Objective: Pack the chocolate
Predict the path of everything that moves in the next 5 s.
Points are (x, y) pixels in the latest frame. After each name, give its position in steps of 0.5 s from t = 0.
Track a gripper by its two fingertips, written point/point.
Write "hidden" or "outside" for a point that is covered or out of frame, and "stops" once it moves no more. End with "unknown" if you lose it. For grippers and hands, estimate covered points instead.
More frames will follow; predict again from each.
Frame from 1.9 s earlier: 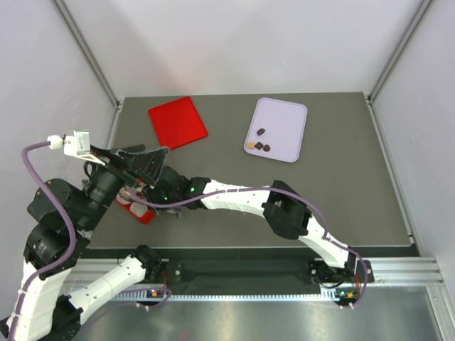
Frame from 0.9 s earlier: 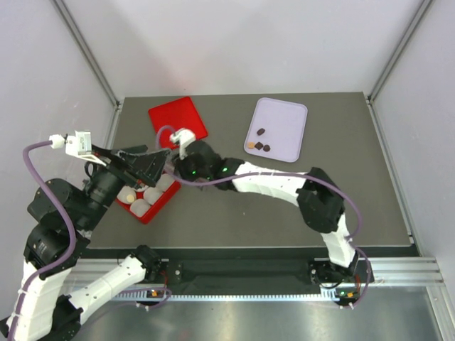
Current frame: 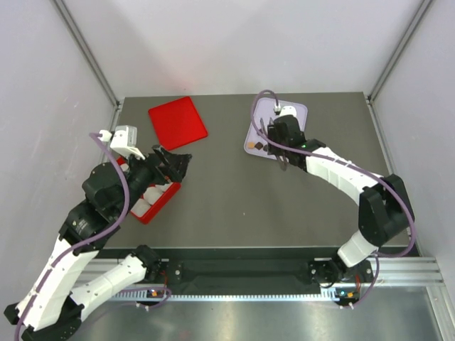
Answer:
metal tongs: (274, 144) (272, 146) (269, 146) (268, 143) (267, 140) (231, 146) (185, 170) (167, 190) (162, 196) (164, 195) (183, 185)
oval dark chocolate: (261, 131) (261, 131) (261, 131) (259, 127) (257, 123) (214, 127) hidden (139, 185) stops
robot's left gripper: (166, 154)/(191, 153) (167, 155)/(191, 154) (166, 155)/(190, 154) (165, 154)/(189, 154) (162, 154)/(187, 153) (149, 147)/(173, 146) (144, 146)/(168, 147) (140, 148)/(165, 149) stops
robot's right gripper: (271, 146)/(280, 145) (269, 148)/(279, 147) (265, 149)/(274, 148) (264, 147)/(271, 146) (266, 147)/(271, 146) (236, 144)/(241, 142) (179, 174)/(183, 171) (160, 192)/(163, 189) (162, 196)/(166, 192) (161, 195)/(166, 190) (177, 187)/(182, 182)

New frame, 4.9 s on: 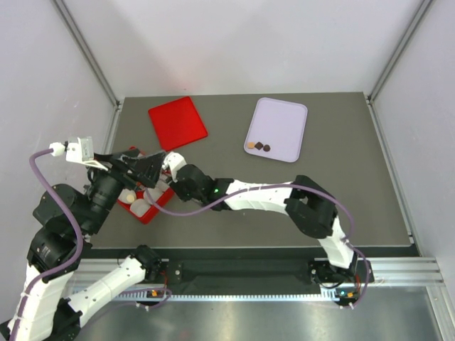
metal tongs: (175, 190) (247, 152) (281, 156) (280, 160) (280, 165) (281, 164) (281, 167) (280, 164) (281, 163) (281, 161) (240, 159)
round dark chocolate: (267, 148) hidden (267, 148) (267, 148) (267, 148) (266, 147) (266, 146) (265, 144) (267, 144) (268, 141) (221, 136)
robot's left gripper: (139, 149)/(164, 150) (154, 151)/(179, 151) (170, 158)/(195, 158) (170, 158)/(195, 158) (170, 158)/(195, 158) (170, 158)/(195, 158) (170, 158)/(195, 158) (170, 158)/(195, 158) (169, 156)/(195, 156) (171, 155)/(196, 155) (169, 147)/(194, 148)
robot's right gripper: (175, 188)/(180, 183) (246, 154)/(253, 151) (278, 158)/(288, 155) (277, 165)/(288, 161) (277, 168)/(286, 165) (279, 167)/(287, 164) (278, 169)/(286, 166) (276, 166)/(284, 163) (279, 166)/(285, 164) (280, 164)/(286, 162) (243, 158)/(248, 156)

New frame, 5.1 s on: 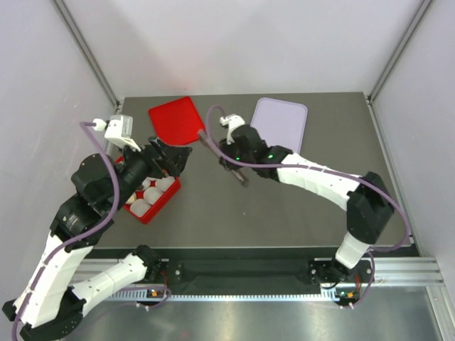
metal tongs: (223, 158) (187, 174) (174, 183) (174, 183) (182, 178) (215, 165) (268, 150) (280, 158) (273, 161) stops
robot's left gripper: (167, 145)/(191, 146) (157, 144)/(181, 145) (153, 145)/(176, 146) (153, 145)/(176, 146) (153, 145)/(177, 147) (160, 146)/(184, 147) (167, 150)/(192, 150) (171, 153)/(196, 153) stops
robot's right gripper: (222, 161)/(227, 159) (176, 177)/(181, 174) (169, 189)/(175, 184) (172, 188)/(179, 182) (177, 185)/(183, 180) (200, 165)/(207, 161) (263, 151)/(271, 150) (276, 160)/(285, 157) (270, 165)/(279, 161) (269, 163)/(277, 160) (273, 161)/(280, 159)

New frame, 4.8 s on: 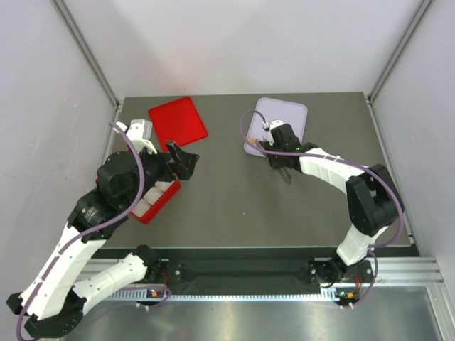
metal tongs: (274, 161) (268, 156) (244, 157) (196, 176) (188, 189) (188, 190) (188, 190) (188, 190) (188, 189) (228, 158) (265, 147)
square dark chocolate: (258, 143) (252, 137) (226, 138) (171, 159) (164, 176) (164, 177) (164, 178) (164, 181) (166, 185) stops
robot's left gripper: (172, 154)/(197, 155) (172, 151)/(197, 151) (151, 137)/(176, 137) (147, 138)/(172, 138) (146, 140)/(171, 141) (145, 141)/(170, 141) (145, 141)/(170, 141) (145, 141)/(170, 141) (145, 141)/(170, 141) (148, 142)/(173, 142) (152, 145)/(177, 145)
robot's right gripper: (272, 163)/(279, 161) (274, 159)/(280, 157) (241, 155)/(247, 153) (193, 180)/(198, 176) (185, 193)/(191, 188) (185, 194)/(191, 189) (185, 194)/(192, 188) (185, 194)/(192, 187) (186, 192)/(193, 186) (214, 159)/(223, 154) (267, 151)/(276, 146)

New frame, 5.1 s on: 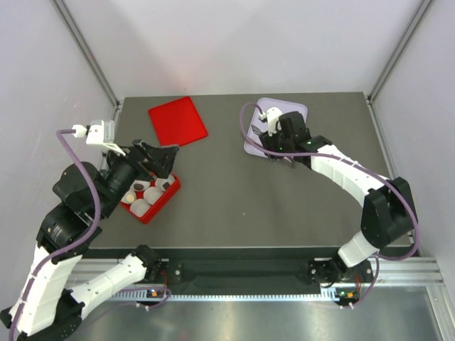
metal tongs: (273, 146) (274, 153) (274, 155) (275, 154) (276, 152) (267, 152) (211, 172) (185, 195) (182, 202) stops
square caramel chocolate: (251, 141) (251, 140) (251, 139) (254, 138) (255, 135) (247, 134) (188, 158) (155, 181) (154, 193) (156, 195) (156, 195)
robot's right gripper: (267, 152)/(276, 146) (272, 160)/(279, 154) (272, 161)/(279, 155) (274, 158)/(280, 153) (275, 157)/(280, 153) (272, 152)/(277, 148) (204, 173)/(208, 168) (181, 201)/(185, 195) (180, 208)/(183, 201) stops

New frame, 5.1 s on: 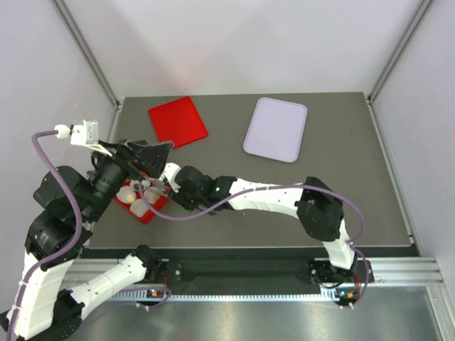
metal tongs: (181, 199) (231, 160) (323, 146) (328, 165) (325, 173) stops
red square lid: (178, 123) (178, 123) (178, 123) (178, 123) (178, 123) (178, 123) (178, 123) (178, 123) (184, 125) (199, 130) (204, 131)
robot's left gripper: (147, 140)/(171, 141) (152, 144)/(177, 144) (182, 159)/(206, 159) (188, 161)/(213, 161) (191, 153)/(215, 150) (190, 132)/(213, 127) (189, 123)/(207, 120) (190, 135)/(203, 133) (196, 134)/(207, 132) (215, 146)/(226, 146) (217, 138)/(227, 136)
robot's right gripper: (180, 203)/(185, 196) (227, 162)/(235, 157) (326, 145)/(336, 146) (321, 171)/(333, 172) (317, 176)/(336, 178) (315, 161)/(340, 164) (304, 148)/(327, 150) (298, 153)/(320, 155) (297, 152)/(318, 155) stops

